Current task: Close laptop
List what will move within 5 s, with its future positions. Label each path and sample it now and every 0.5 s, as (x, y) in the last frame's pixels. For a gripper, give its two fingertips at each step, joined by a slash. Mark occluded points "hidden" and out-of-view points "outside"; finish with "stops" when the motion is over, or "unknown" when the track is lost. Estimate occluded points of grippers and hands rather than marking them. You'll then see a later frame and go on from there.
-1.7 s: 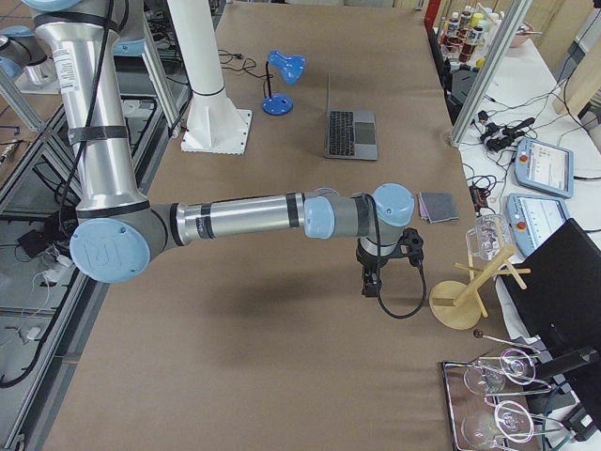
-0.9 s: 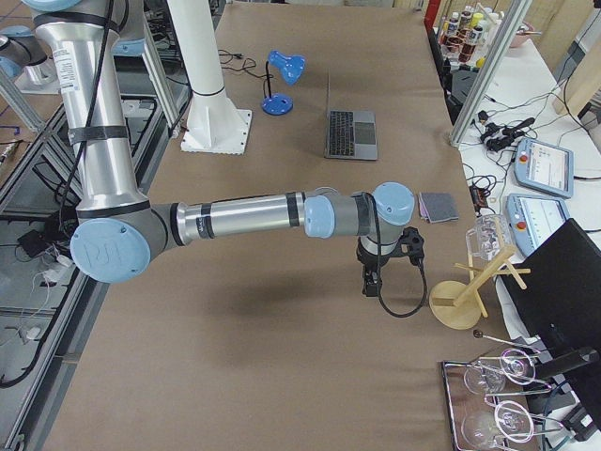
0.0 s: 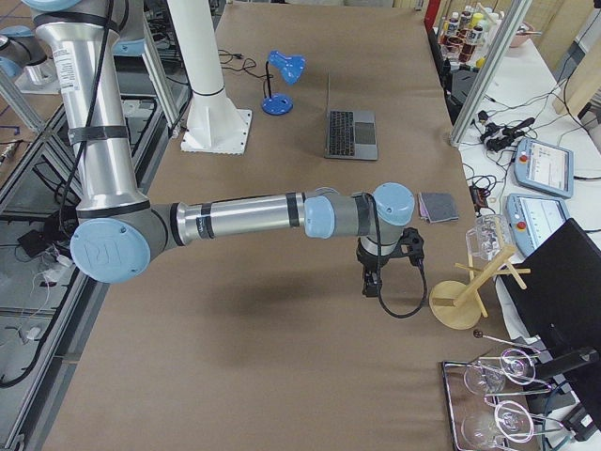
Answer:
robot's left gripper: outside outside outside outside outside/(370, 3) (365, 27)/(370, 31) (357, 36)/(363, 37) (344, 46)/(345, 46) (331, 59)/(331, 59) (324, 66)/(324, 66) (318, 73)/(318, 73)
robot's right gripper: (361, 261)/(366, 292) (361, 262)/(366, 292) (361, 262)/(366, 293) (369, 253)/(375, 284) (392, 222)/(396, 249) (391, 183)/(391, 209) (374, 154)/(372, 172) (339, 126)/(339, 126) (319, 111)/(319, 111) (308, 111)/(308, 111) (305, 114)/(305, 114)

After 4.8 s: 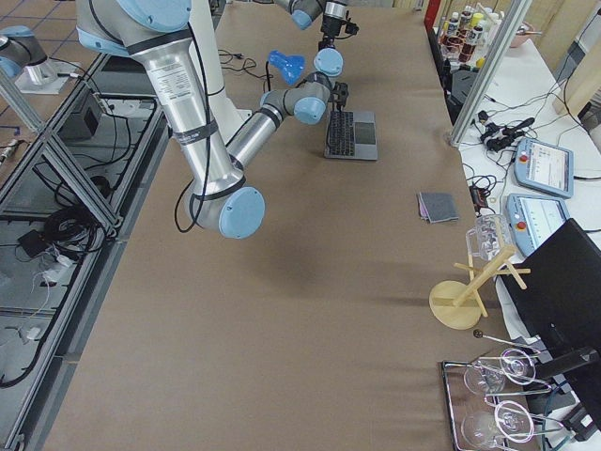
robot's left gripper: (320, 70)/(320, 70) (314, 78)/(314, 78) (312, 86)/(312, 86) (313, 89)/(313, 89) (318, 95)/(318, 95) (328, 99)/(328, 99) (345, 105)/(345, 105) (352, 110)/(352, 110) (358, 116)/(358, 116) stops
robot's right gripper: (306, 112)/(306, 112) (306, 115)/(306, 115) (310, 117)/(310, 117) (315, 119)/(315, 119) (322, 117)/(322, 117) (334, 115)/(334, 115) (346, 118)/(346, 118) (357, 126)/(357, 126) (363, 134)/(363, 134) (365, 137)/(365, 137) (373, 126)/(373, 126)

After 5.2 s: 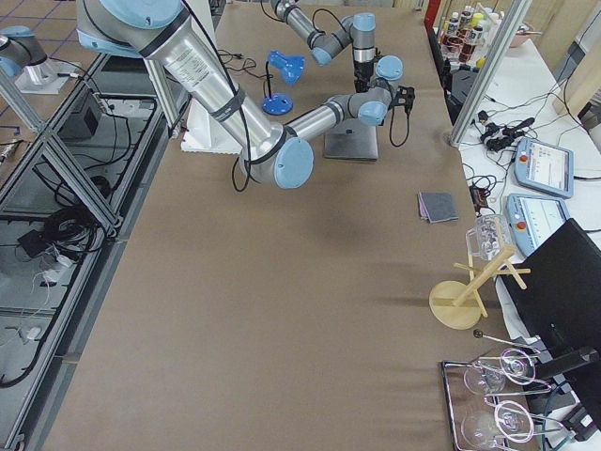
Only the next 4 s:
robot's left gripper: (362, 106)/(364, 108) (364, 62)/(372, 68) (364, 18)/(369, 28) outside/(359, 6) outside outside outside stops
robot's right gripper: (378, 119)/(378, 123) (383, 117)/(381, 137) (380, 153)/(382, 175) (379, 207)/(385, 233) (369, 242)/(374, 270) (364, 260)/(369, 288) stops

